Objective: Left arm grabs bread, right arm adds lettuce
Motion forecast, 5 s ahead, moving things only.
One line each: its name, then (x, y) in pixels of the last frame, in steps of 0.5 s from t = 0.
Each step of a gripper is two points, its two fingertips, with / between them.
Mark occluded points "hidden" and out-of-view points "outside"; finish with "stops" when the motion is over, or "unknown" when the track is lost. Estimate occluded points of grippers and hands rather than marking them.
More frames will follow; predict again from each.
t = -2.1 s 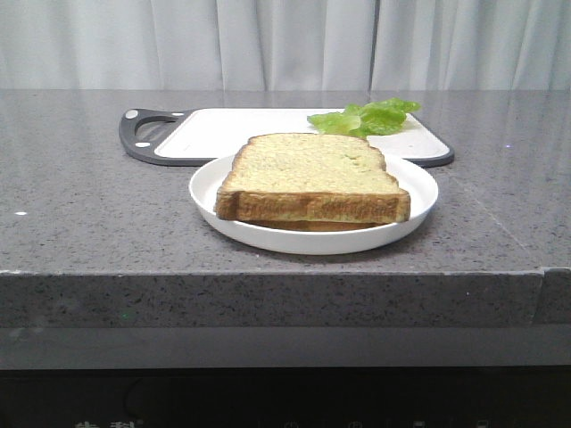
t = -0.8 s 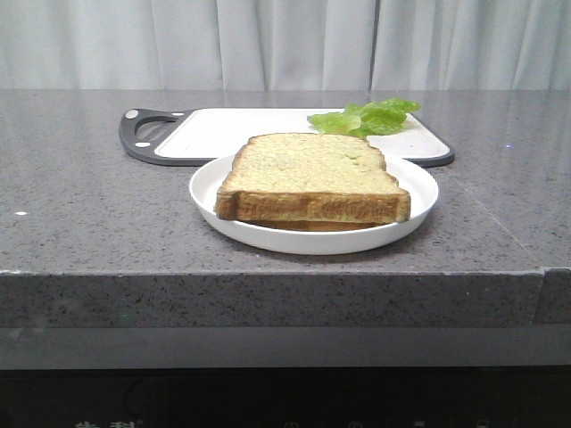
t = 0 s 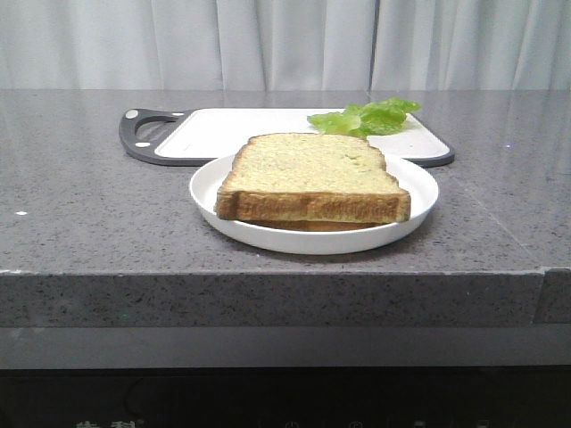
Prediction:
thick bread slice: (312, 178) (312, 178) (312, 178) (312, 178) (312, 178) (307, 177) (301, 177) (304, 179) (304, 180) (300, 178) (217, 98)
left gripper: outside outside outside (44, 62)/(69, 48) (221, 136)/(286, 121) (235, 158)/(296, 146) (230, 159)/(291, 149) (222, 158)/(284, 148) (222, 170)/(285, 161) (245, 172)/(274, 165) (179, 75)/(198, 63)

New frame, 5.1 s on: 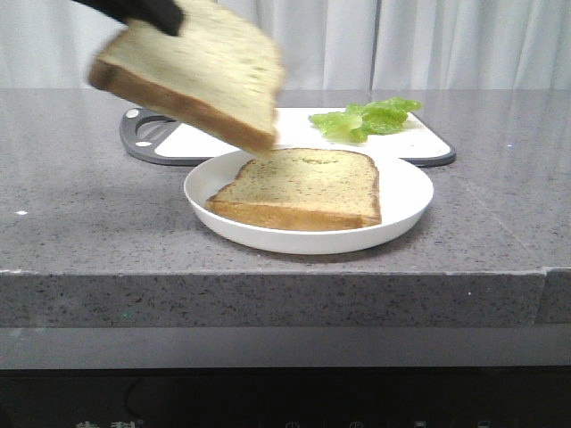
thick bread slice: (193, 74) (56, 65) (32, 65) stops
green lettuce leaf: (365, 119) (365, 119) (365, 119) (365, 119) (365, 119) (358, 118) (360, 98) (350, 67) (333, 82) (316, 128) (309, 160)
left gripper: (158, 46)/(177, 33) (22, 37)/(42, 21) outside outside outside outside outside outside outside outside outside
right gripper: outside outside outside (445, 79)/(518, 56) (366, 112)/(418, 92) (381, 129)/(401, 117) (393, 110)/(402, 102) (394, 82)/(402, 75) (384, 97)/(393, 88) (369, 140)/(378, 130) (359, 163)/(375, 149)

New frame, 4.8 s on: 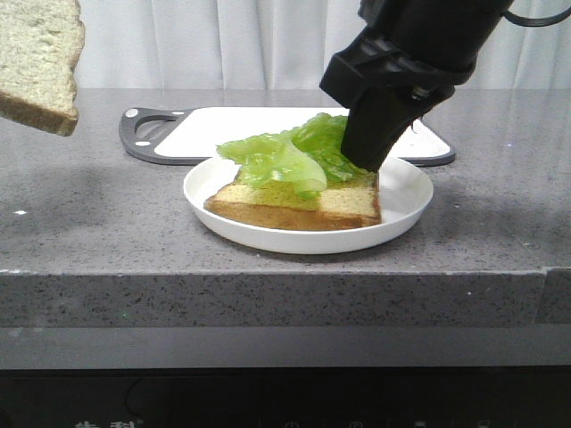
thick bread slice: (32, 62) (32, 62) (32, 62) (39, 56) (74, 29) (199, 50) (308, 87) (304, 139) (310, 144) stops
green lettuce leaf: (305, 156) (316, 165) (325, 172) (327, 170) (327, 170) (327, 170) (327, 171) (329, 176) stops
left gripper: outside outside outside outside outside outside (258, 74)/(279, 57) (253, 136)/(275, 120) (224, 139)/(262, 113) (163, 81)/(183, 69) (69, 56)/(87, 50)
right gripper: (360, 167)/(368, 156) (358, 158)/(385, 139) (365, 135)/(404, 111) (393, 72)/(422, 56) outside outside outside outside outside outside outside

